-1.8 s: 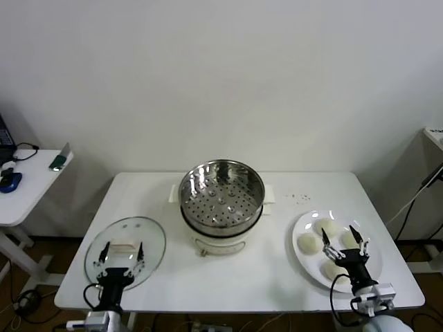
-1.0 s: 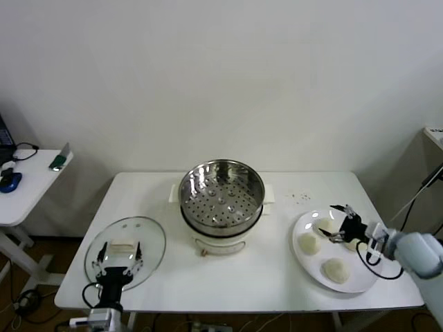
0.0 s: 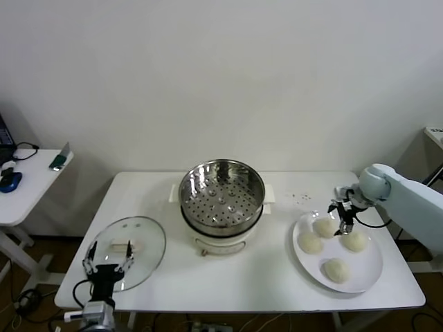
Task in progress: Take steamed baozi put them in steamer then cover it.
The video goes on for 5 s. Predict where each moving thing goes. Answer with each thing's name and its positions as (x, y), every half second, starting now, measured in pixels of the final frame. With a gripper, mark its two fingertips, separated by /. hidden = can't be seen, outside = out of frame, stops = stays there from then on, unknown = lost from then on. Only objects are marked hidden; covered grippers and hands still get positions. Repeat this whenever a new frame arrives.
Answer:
white baozi: (325, 228) (325, 228) (324, 225) (317, 213) (284, 198) (252, 182) (225, 171) (224, 179) (223, 184) stops
robot's left gripper: (96, 241)/(128, 240) (93, 242)/(125, 241) (93, 244)/(125, 243) (91, 246)/(124, 245) (91, 249)/(124, 247) (89, 250)/(122, 249) (90, 252)/(123, 251) (89, 257)/(122, 255) (89, 259)/(122, 257) (95, 255)/(127, 255) (90, 255)/(123, 254)
robot's right gripper: (330, 214)/(336, 237) (328, 218)/(334, 240) (327, 219)/(333, 237) (317, 193)/(326, 211) (275, 149)/(292, 163) (226, 154)/(247, 158) (216, 174)/(236, 175) (212, 184)/(236, 184) (219, 169)/(243, 170) (256, 154)/(274, 173) (307, 194)/(314, 217)

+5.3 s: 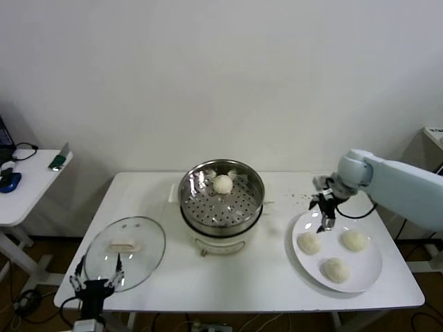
white baozi: (309, 243) (309, 243) (308, 242) (307, 228) (281, 174) (234, 167) (209, 191) (206, 200) stops
robot's left gripper: (83, 255)/(117, 253) (77, 260)/(111, 256) (75, 262)/(110, 258) (75, 262)/(110, 258) (83, 259)/(117, 255) (86, 258)/(120, 256) (82, 262)/(117, 259) (83, 260)/(118, 258) (84, 259)/(119, 257) (85, 260)/(120, 258) (83, 265)/(118, 263)
robot's right gripper: (313, 215)/(319, 238) (308, 231)/(314, 254) (308, 235)/(314, 255) (307, 216)/(312, 235) (280, 159)/(284, 178) (229, 159)/(232, 179) (208, 187)/(212, 206) (206, 191)/(211, 212) (224, 174)/(231, 196) (281, 188)/(291, 212) (326, 235)/(339, 261)

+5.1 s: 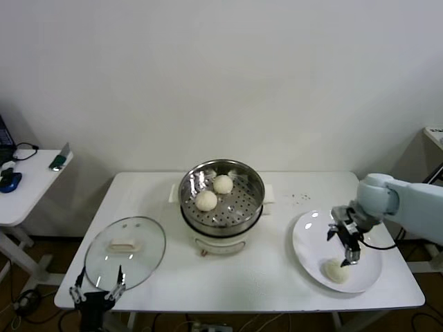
white baozi: (336, 270) (336, 270) (335, 269) (325, 244) (302, 185) (253, 179) (228, 203) (224, 215) stops
robot's left gripper: (84, 266)/(119, 264) (83, 269)/(118, 267) (81, 269)/(116, 267) (82, 269)/(117, 266) (85, 267)/(120, 265) (89, 259)/(123, 258) (89, 253)/(123, 253) (89, 252)/(123, 252) (89, 254)/(123, 254) (91, 254)/(125, 254) (86, 259)/(120, 258)
robot's right gripper: (331, 242)/(343, 268) (336, 258)/(349, 285) (334, 260)/(345, 283) (327, 246)/(340, 267) (292, 181)/(314, 194) (238, 175)/(263, 179) (218, 205)/(241, 205) (213, 217)/(239, 216) (219, 198)/(245, 199) (274, 174)/(295, 191) (328, 206)/(342, 229)

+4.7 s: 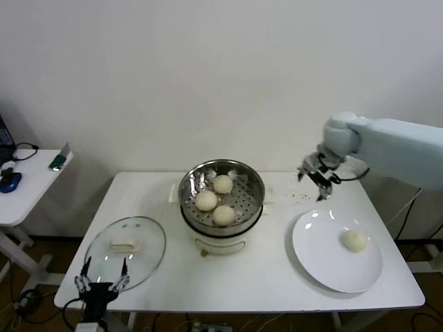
white baozi: (354, 241) (354, 241) (354, 241) (353, 242) (346, 231) (319, 198) (285, 194) (251, 190) (238, 191) (239, 194) (239, 198)
robot's left gripper: (90, 256)/(124, 256) (85, 260)/(120, 259) (84, 263)/(118, 263) (84, 265)/(119, 264) (85, 266)/(119, 265) (92, 262)/(126, 262) (98, 260)/(133, 261) stops
robot's right gripper: (301, 182)/(318, 202) (339, 218)/(353, 241) (353, 232)/(366, 255) (353, 232)/(364, 254) (352, 229)/(360, 248) (318, 184)/(323, 203) (269, 157)/(272, 176) (242, 173)/(245, 192) (243, 188)/(246, 206) (243, 185)/(246, 206) (248, 169)/(251, 191)

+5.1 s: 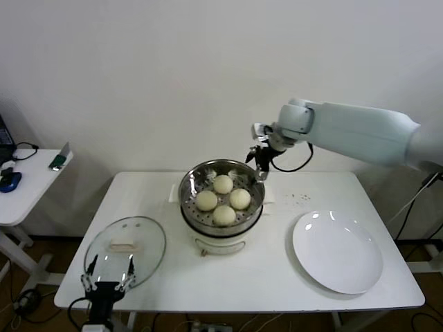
glass lid with white handle: (125, 253) (125, 253) (125, 253) (125, 253) (125, 253) (125, 253) (125, 253) (126, 251) (121, 246) (104, 226) (128, 209)
robot's left gripper: (97, 256)/(131, 257) (92, 247)/(126, 249) (87, 238)/(122, 242) (100, 230)/(123, 246) (118, 231)/(124, 249) (120, 229)/(123, 246) (121, 220)/(125, 236) (126, 222)/(129, 232) (124, 224)/(125, 226) (108, 206)/(109, 208) (111, 179)/(112, 180)
robot's right gripper: (249, 165)/(252, 188) (253, 149)/(248, 173) (275, 142)/(257, 162) (316, 171)/(292, 181) (344, 207)/(319, 212) (351, 215)/(325, 219) (350, 218)/(324, 222) (351, 220)/(325, 225) (350, 218)/(324, 223) (347, 214)/(322, 219) (335, 208)/(311, 214)

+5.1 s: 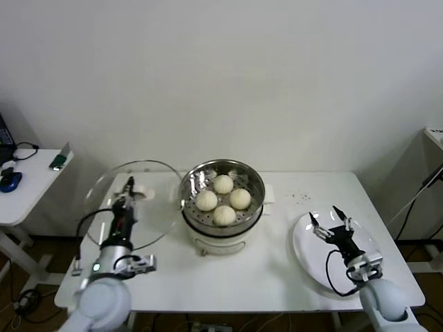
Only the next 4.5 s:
glass lid with white handle: (134, 205) (171, 199) (208, 193) (224, 193) stops
robot's left gripper: (121, 178)/(123, 180) (175, 170)/(175, 172) (210, 162)/(210, 164) (224, 166)/(224, 168) (225, 165)/(225, 167) (223, 167)/(223, 169) (222, 167)/(223, 169) (220, 167)/(220, 171) (213, 162)/(217, 178) (173, 166)/(188, 186)
robot's right gripper: (334, 208)/(310, 214) (334, 208)/(310, 213) (338, 210)/(314, 216) (340, 211)/(317, 217) (341, 212)/(318, 218) (342, 212)/(318, 218) (342, 212)/(318, 218) (342, 212)/(318, 218) (345, 213)/(321, 219) (347, 213)/(322, 218)

